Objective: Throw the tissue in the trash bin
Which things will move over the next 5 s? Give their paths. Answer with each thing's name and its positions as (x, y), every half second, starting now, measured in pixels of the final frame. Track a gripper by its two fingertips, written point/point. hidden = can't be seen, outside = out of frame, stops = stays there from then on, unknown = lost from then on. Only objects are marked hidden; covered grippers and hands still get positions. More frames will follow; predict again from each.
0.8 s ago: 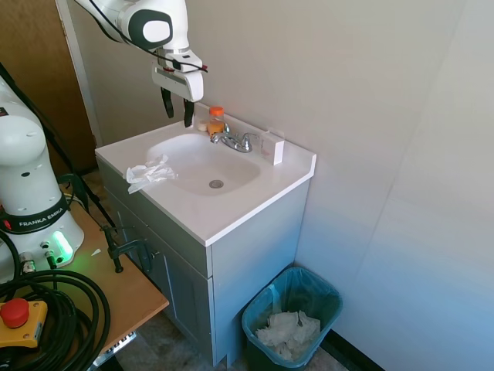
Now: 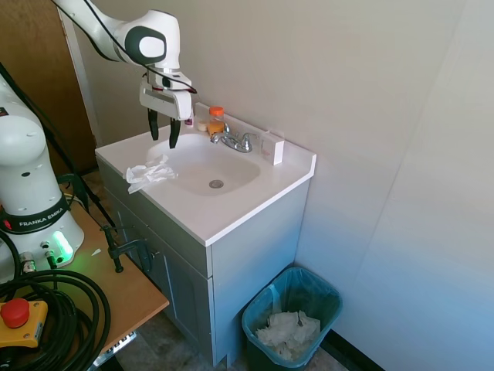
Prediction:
crumpled white tissue: (150, 173) (150, 174) (150, 175) (150, 176) (152, 170) (157, 160) (200, 133) (254, 147) (292, 187) (294, 210) (272, 285)
robot gripper: (155, 140)/(172, 148) (153, 150)/(168, 159) (150, 161)/(163, 169) (149, 171)/(159, 179) (153, 169)/(160, 174) (162, 162)/(164, 164) (206, 135)/(208, 137) (261, 149)/(262, 152) (296, 190)/(298, 192) (297, 214)/(297, 216) (293, 208)/(296, 216)

